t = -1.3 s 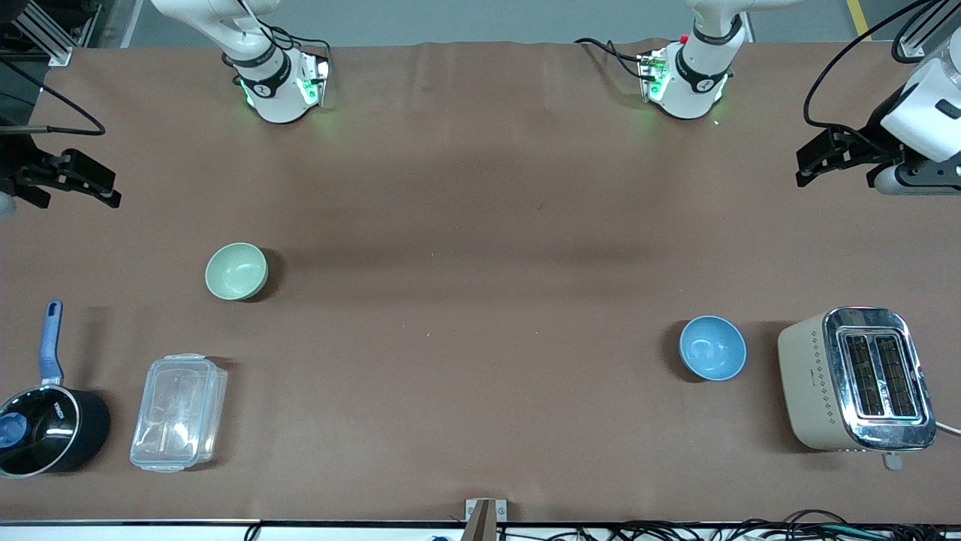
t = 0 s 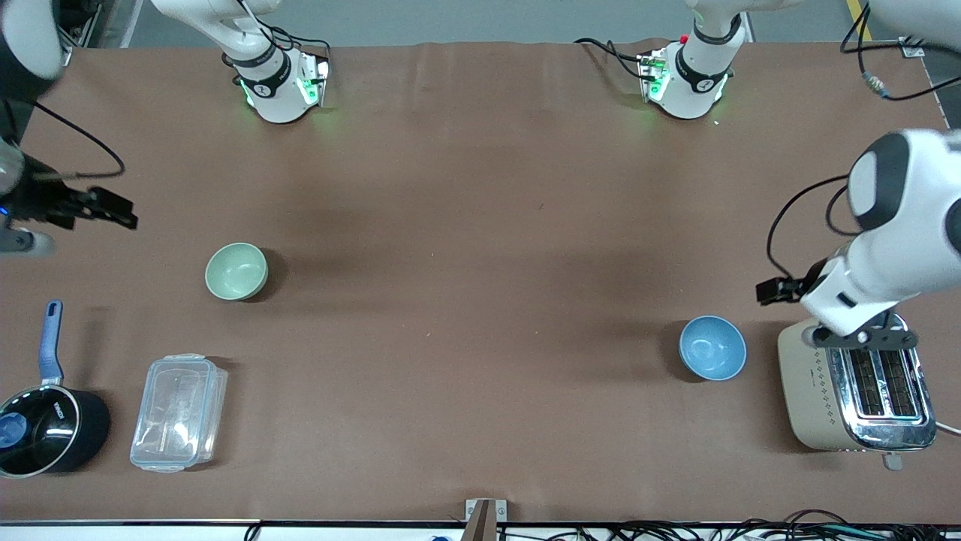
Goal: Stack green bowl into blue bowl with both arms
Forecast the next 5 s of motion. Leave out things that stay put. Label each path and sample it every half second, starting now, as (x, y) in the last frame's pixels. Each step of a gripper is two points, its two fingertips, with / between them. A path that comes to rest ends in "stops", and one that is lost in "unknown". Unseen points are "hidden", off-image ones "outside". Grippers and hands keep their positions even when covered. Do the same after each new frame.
green bowl: (236, 270) (236, 270) (236, 270) (236, 270) (240, 262) (244, 254) (249, 247) (310, 259) (381, 265) (416, 281) (425, 288)
blue bowl: (712, 347) (712, 347) (712, 347) (702, 346) (613, 330) (524, 314) (437, 299) (430, 294) stops
robot's left gripper: (764, 300)/(819, 301) (735, 336)/(781, 337) (725, 343)/(759, 343) (727, 343)/(734, 343) (670, 353)/(672, 353) (531, 320)/(533, 320) (459, 290)/(461, 289) (442, 287)/(459, 281) (554, 321)/(595, 295) (707, 304)/(756, 280) (775, 252)/(836, 241)
robot's right gripper: (75, 223)/(133, 223) (154, 269)/(198, 266) (192, 274)/(232, 270) (210, 277)/(228, 275) (213, 270)/(217, 269) (188, 250)/(190, 250) (221, 253)/(223, 253) (286, 259)/(288, 259) (351, 259)/(353, 259) (393, 273)/(395, 273) (400, 279)/(402, 280)

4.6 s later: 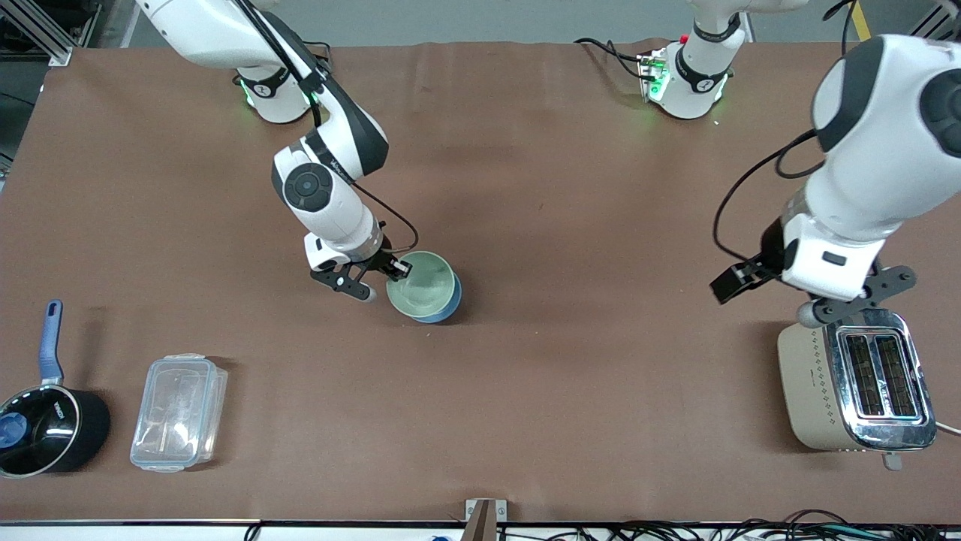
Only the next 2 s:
robot's left gripper: (722, 297)/(773, 275) (777, 246)/(839, 235) (784, 238)/(847, 231) (783, 237)/(846, 231) (783, 223)/(847, 217)
robot's right gripper: (395, 275)/(396, 276) (400, 280)/(401, 281) (399, 280)/(408, 283) (346, 269)/(384, 284) (174, 253)/(229, 263)

